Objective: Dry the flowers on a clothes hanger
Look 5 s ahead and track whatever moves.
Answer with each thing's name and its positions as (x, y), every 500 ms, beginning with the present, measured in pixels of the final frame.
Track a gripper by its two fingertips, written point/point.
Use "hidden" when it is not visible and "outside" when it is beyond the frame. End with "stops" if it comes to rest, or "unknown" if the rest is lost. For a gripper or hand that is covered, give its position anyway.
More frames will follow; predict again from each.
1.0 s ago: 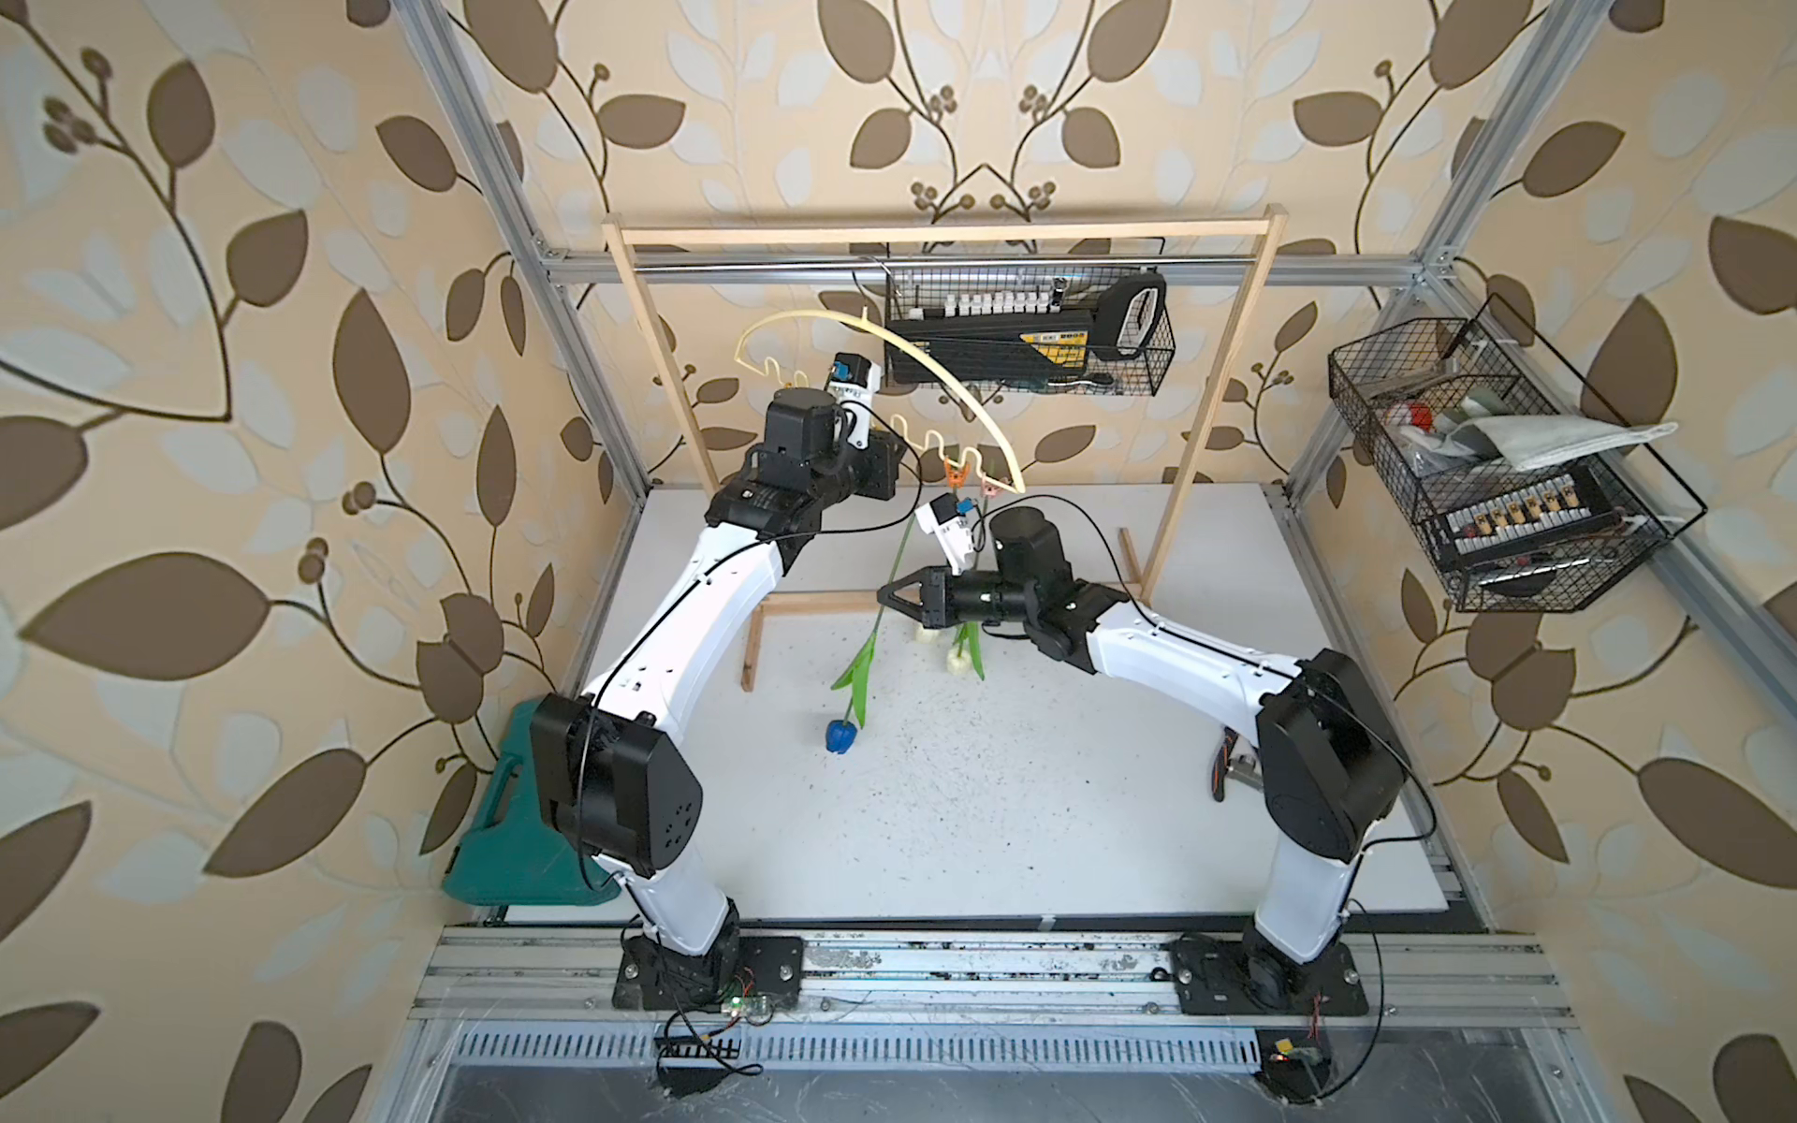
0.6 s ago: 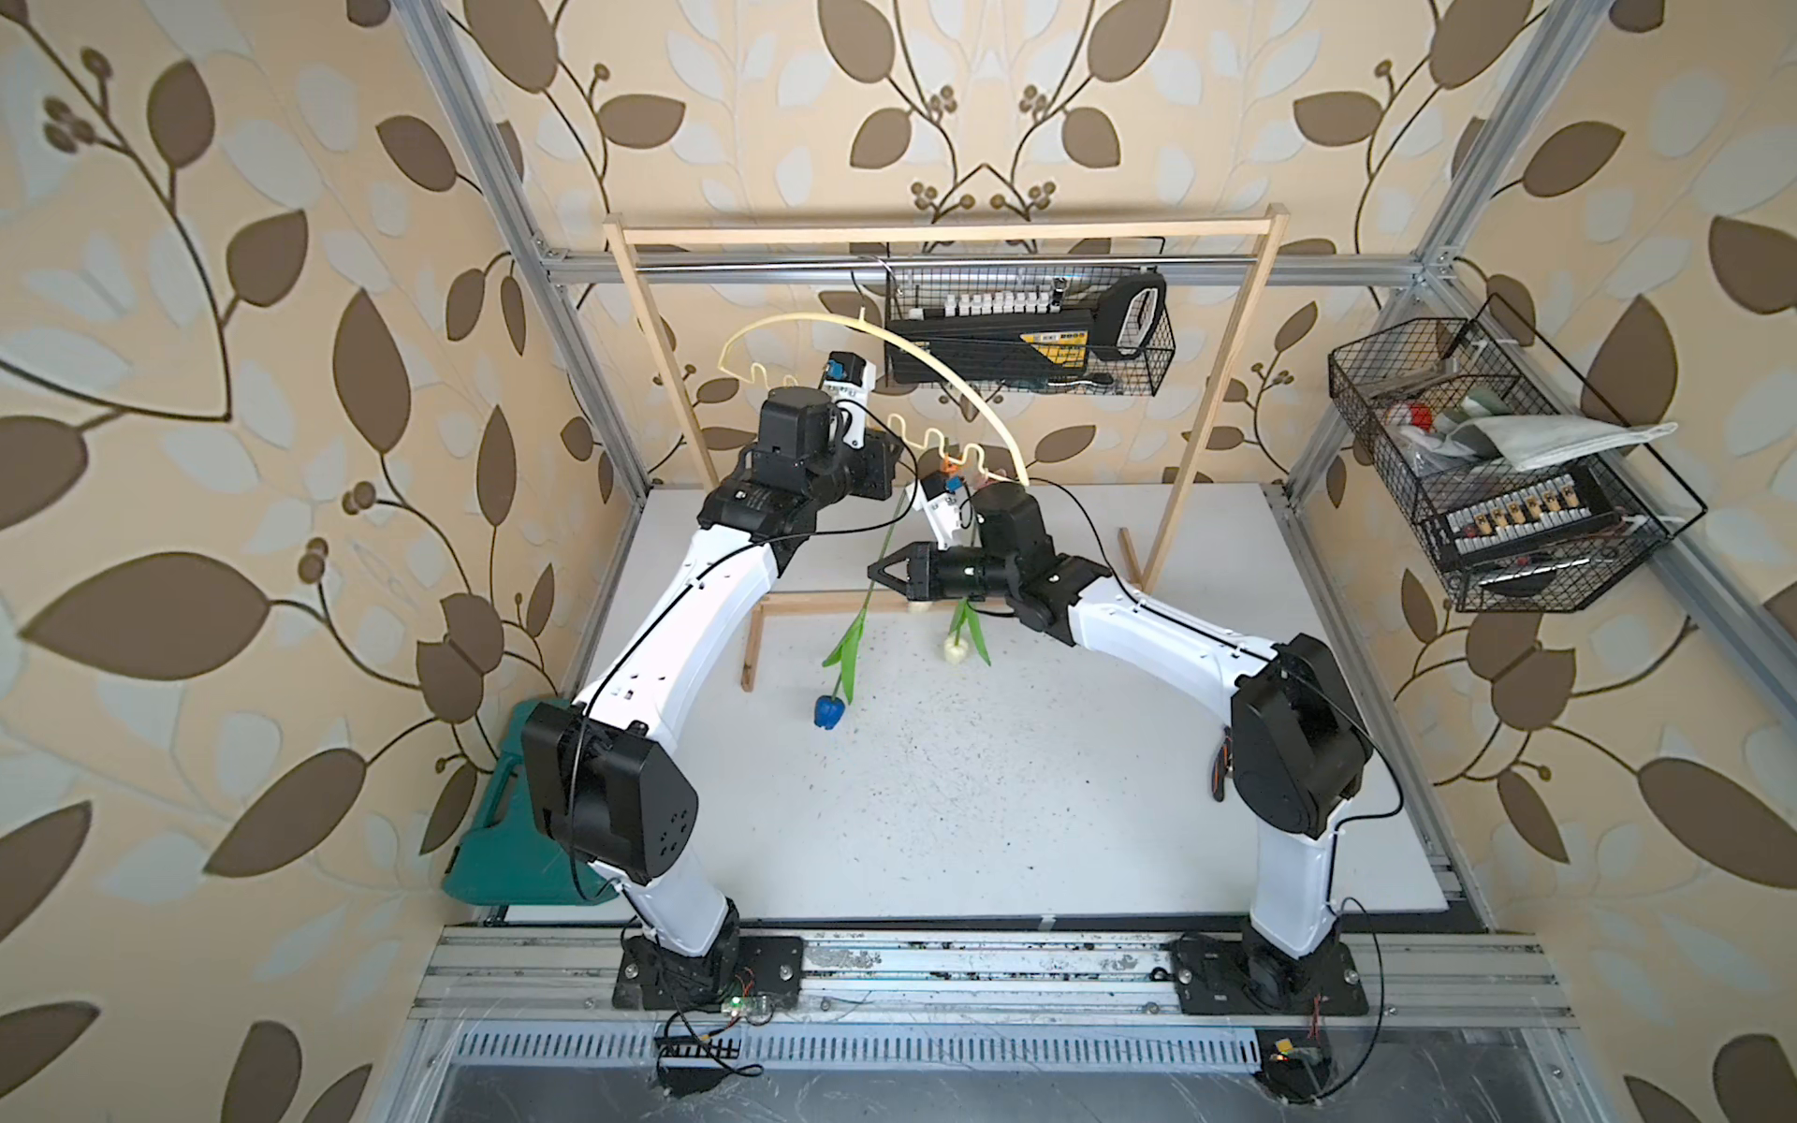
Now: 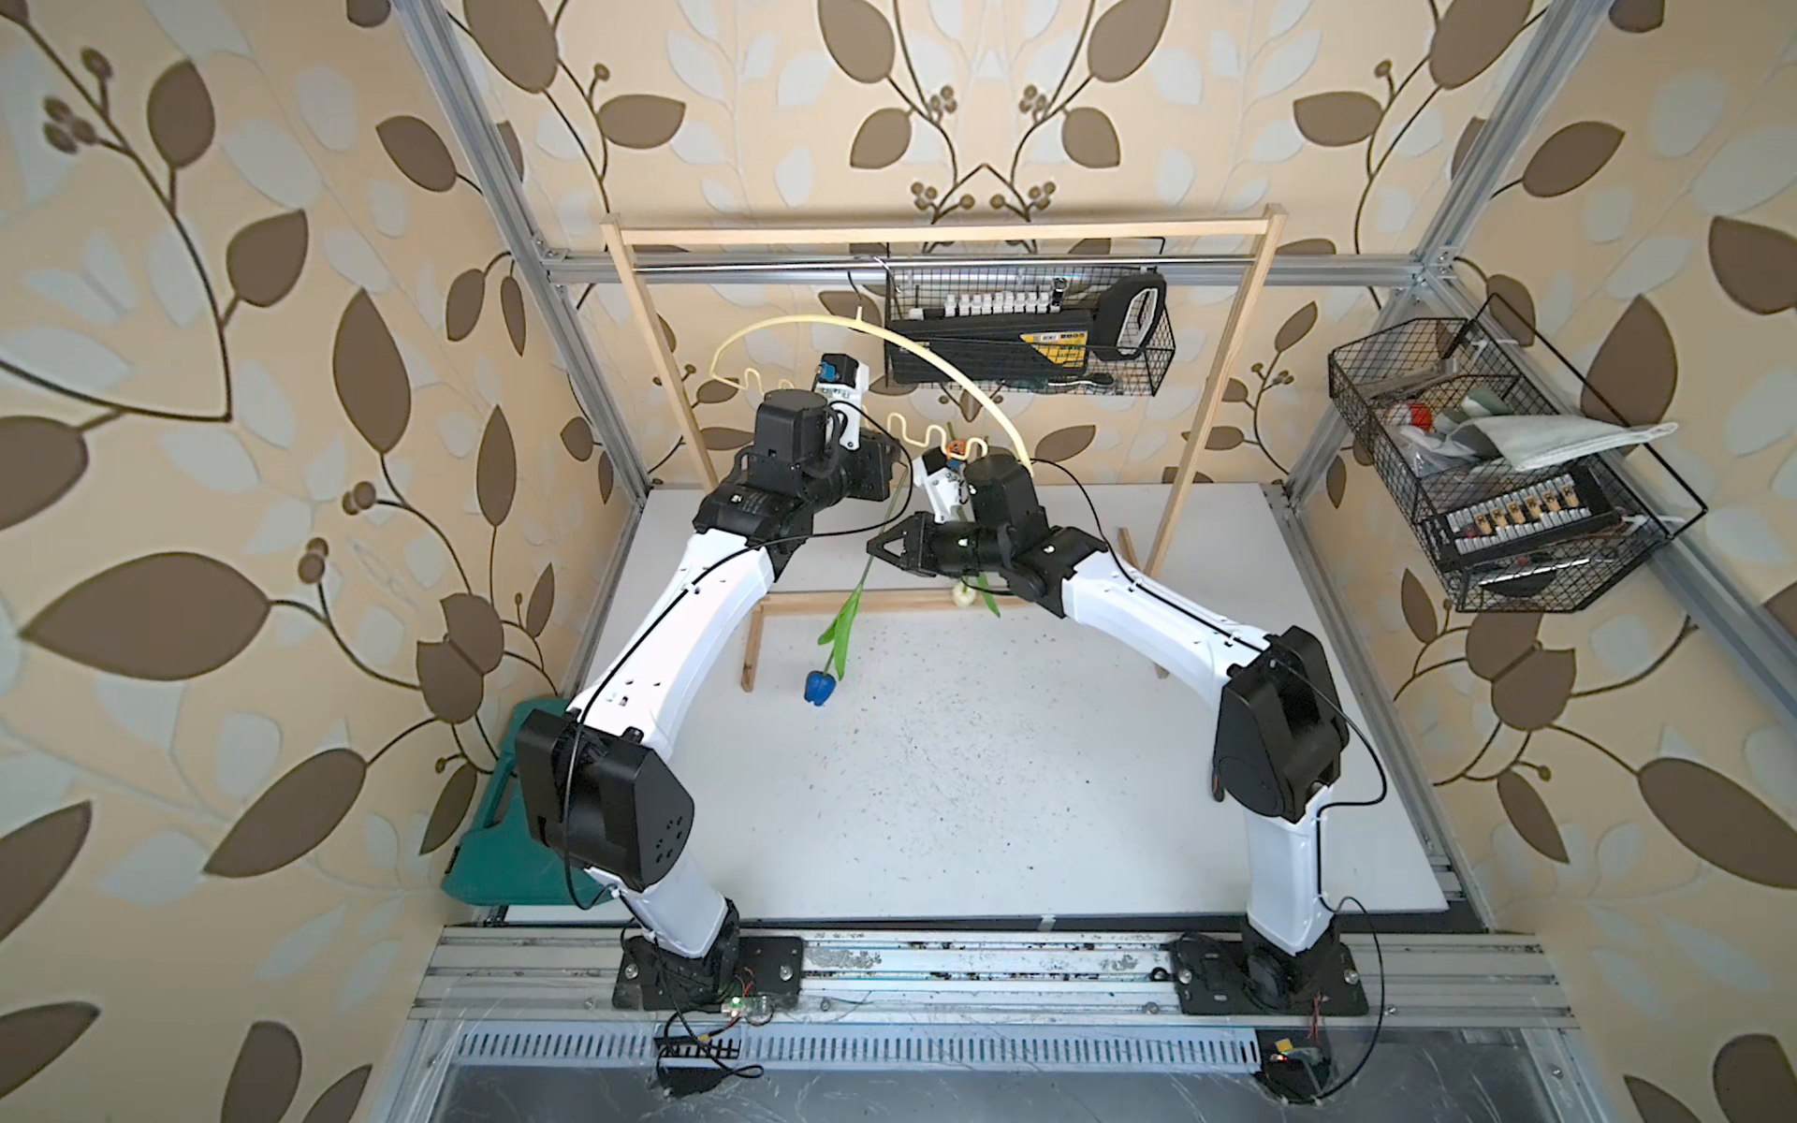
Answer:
blue tulip: (845, 618) (831, 615) (826, 606) (826, 606) (827, 608) (848, 588) (893, 534) stops
robot's left gripper: (884, 444)/(898, 445) (881, 446)/(896, 447) (881, 446)/(895, 447) (875, 445)/(902, 446) (873, 445)/(904, 446) (868, 445)/(909, 446) (858, 450)/(907, 450) (824, 460)/(896, 456) (787, 474)/(865, 465) (766, 502)/(845, 486) (698, 584)/(779, 565)
robot's right gripper: (872, 545)/(874, 545) (858, 539)/(860, 540) (853, 532)/(854, 533) (853, 533)/(854, 533) (852, 534)/(854, 535) (849, 549)/(864, 555) (858, 560)/(879, 567) (850, 561)/(852, 577) (869, 627)/(870, 636) (930, 612)/(954, 607) (988, 595)/(1023, 581)

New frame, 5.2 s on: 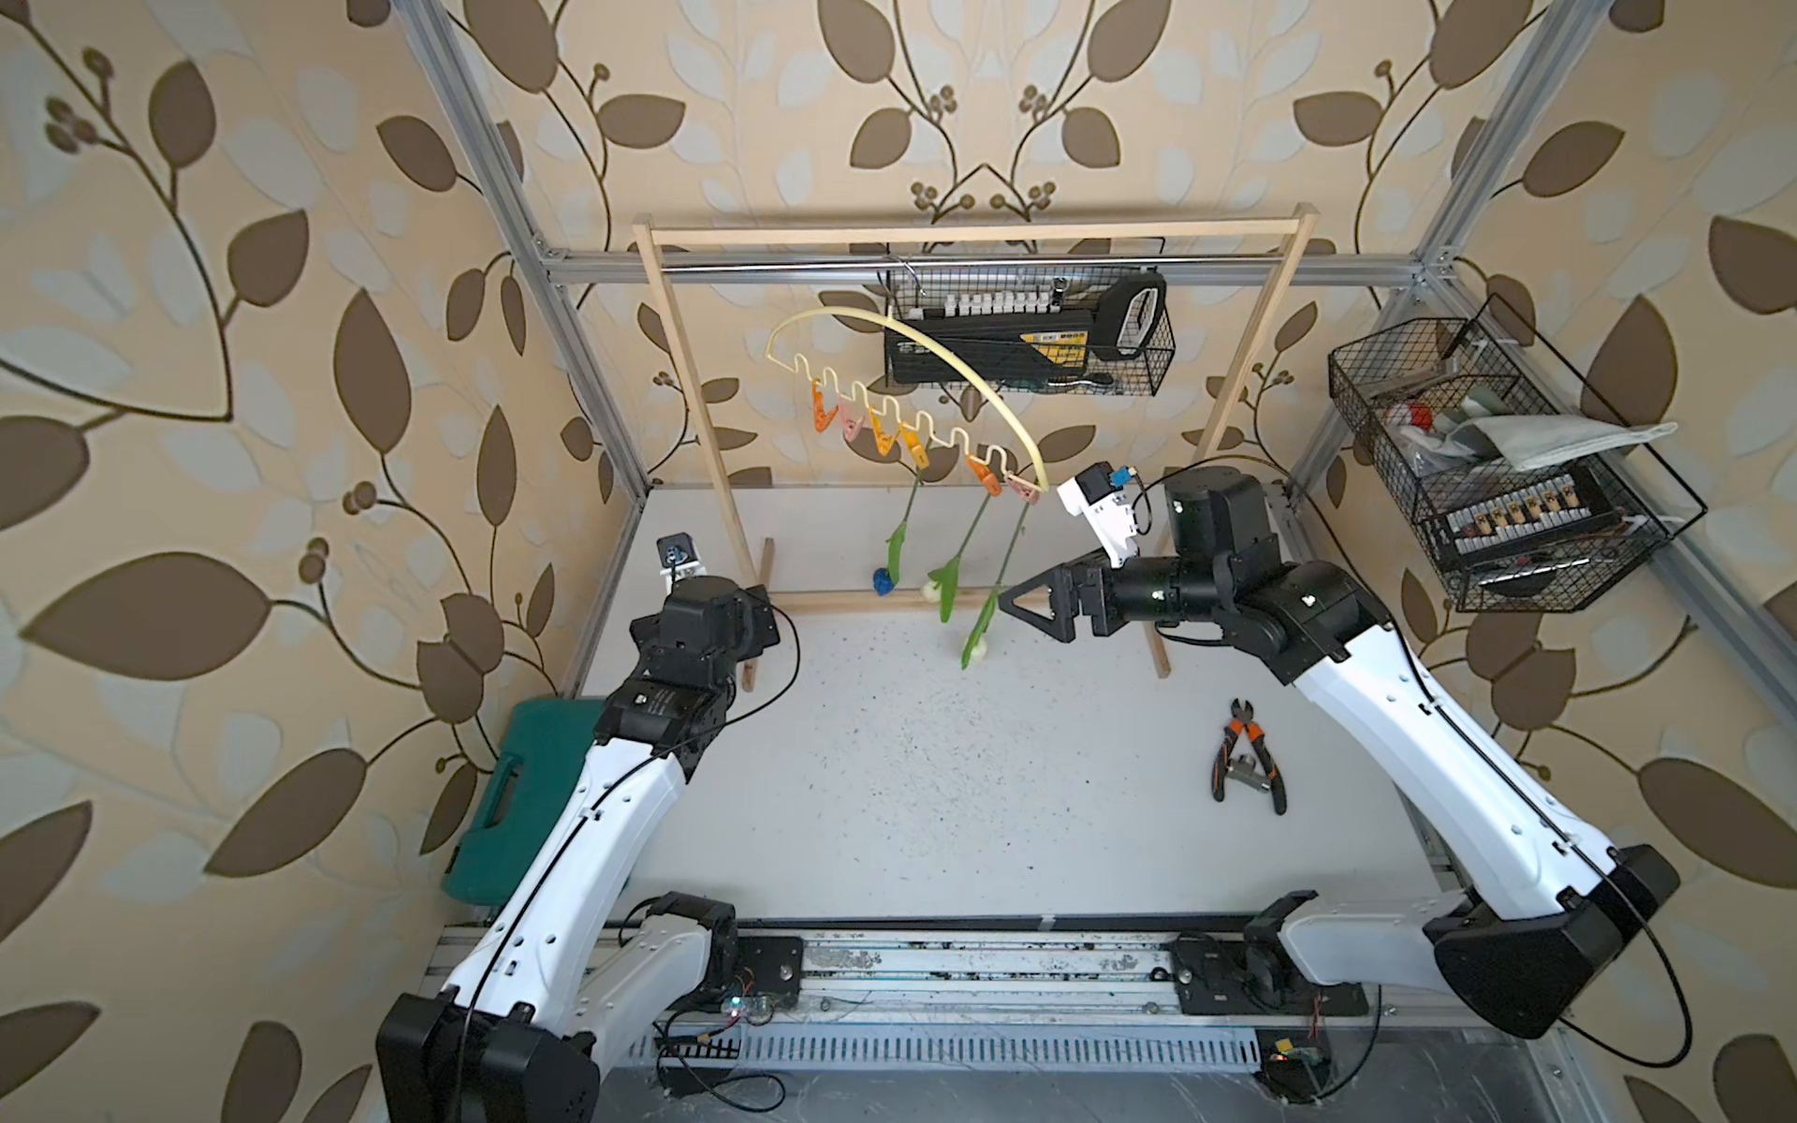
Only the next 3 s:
robot's left gripper: (671, 617)/(751, 595) (667, 645)/(745, 627) (666, 640)/(744, 622) (672, 672)/(748, 661) (683, 681)/(754, 671) (681, 661)/(748, 649) (682, 664)/(749, 651)
robot's right gripper: (1002, 600)/(1045, 582) (1013, 608)/(1058, 587) (967, 647)/(996, 623) (1118, 612)/(1194, 598) (1164, 631)/(1238, 624) (1180, 620)/(1255, 621) (1156, 650)/(1227, 650)

